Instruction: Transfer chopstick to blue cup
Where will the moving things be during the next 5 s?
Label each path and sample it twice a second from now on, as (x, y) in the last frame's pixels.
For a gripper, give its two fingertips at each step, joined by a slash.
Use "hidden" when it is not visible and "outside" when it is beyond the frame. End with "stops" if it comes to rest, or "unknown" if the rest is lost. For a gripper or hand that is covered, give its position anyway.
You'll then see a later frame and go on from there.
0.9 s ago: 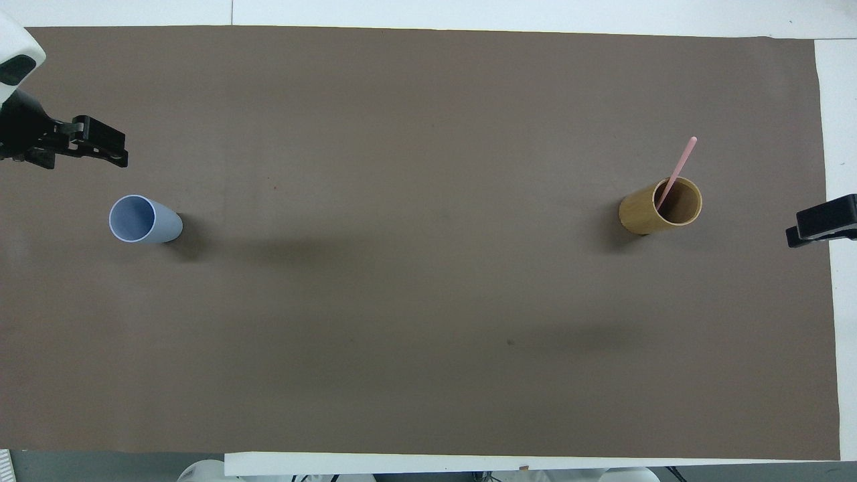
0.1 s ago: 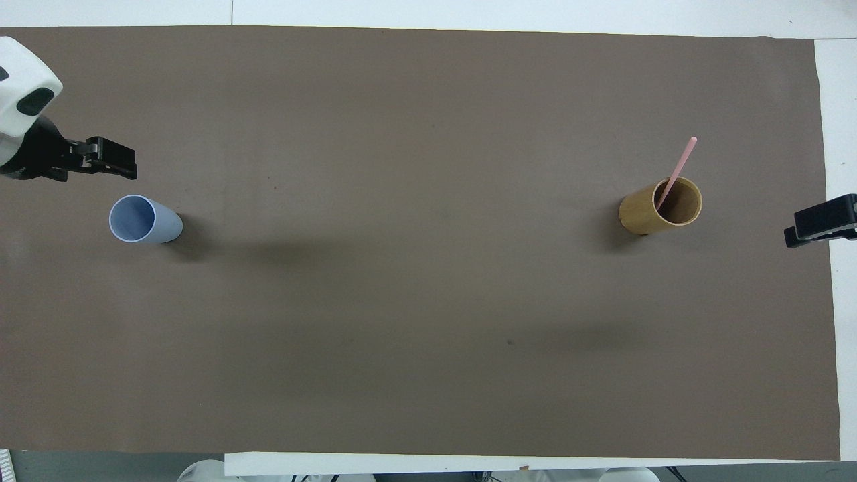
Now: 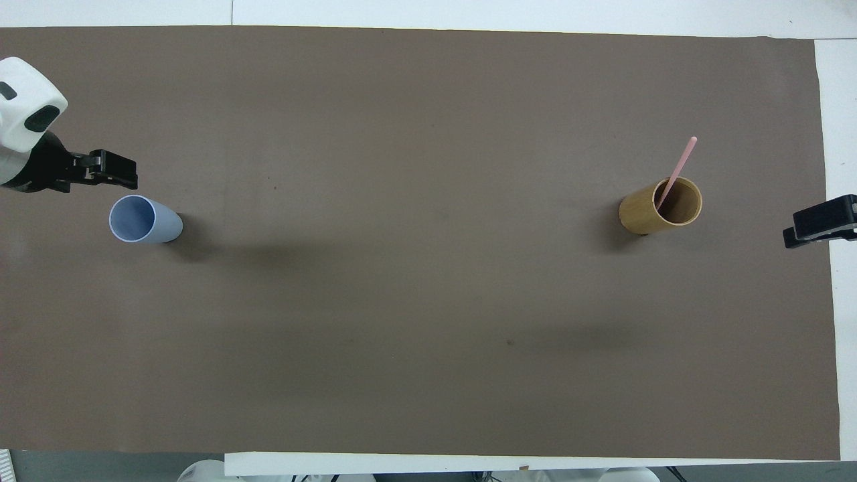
blue cup: (145, 220) (145, 220) (147, 220) (141, 219) (187, 217) (329, 227) (400, 248) (406, 252) stops
pink chopstick: (672, 179) (672, 179) (672, 179) (672, 179) (672, 179) (672, 179) (674, 179) (688, 178) (718, 168) (671, 181) (497, 236)
robot's left gripper: (131, 177)/(65, 180) (99, 205)/(43, 208) (118, 224)/(72, 225) (105, 227)/(101, 227) (123, 211)/(120, 211) (305, 232)/(302, 233) (379, 254)/(377, 255) (401, 254)/(378, 262) (371, 222)/(317, 241) (111, 162)/(48, 169) (99, 160)/(34, 167)
robot's right gripper: outside/(791, 239) outside/(791, 242) (788, 193)/(721, 195) (738, 183)/(680, 187) (721, 157)/(668, 163) (703, 152)/(664, 159) (700, 144)/(671, 151) (685, 147)/(681, 148) (735, 130)/(729, 132) (696, 112)/(689, 116) (490, 196)/(483, 197)

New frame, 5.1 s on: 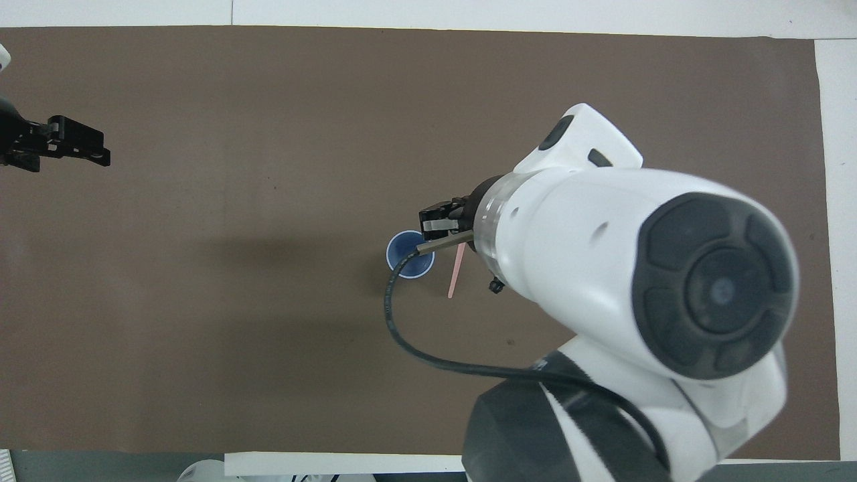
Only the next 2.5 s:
pink chopstick: (462, 246) (423, 233) (408, 227) stops
robot's right gripper: (467, 204)/(460, 205) (425, 194)/(419, 195) (418, 188)/(407, 190) (509, 156)/(440, 162) (813, 177)/(725, 170) outside/(801, 234)

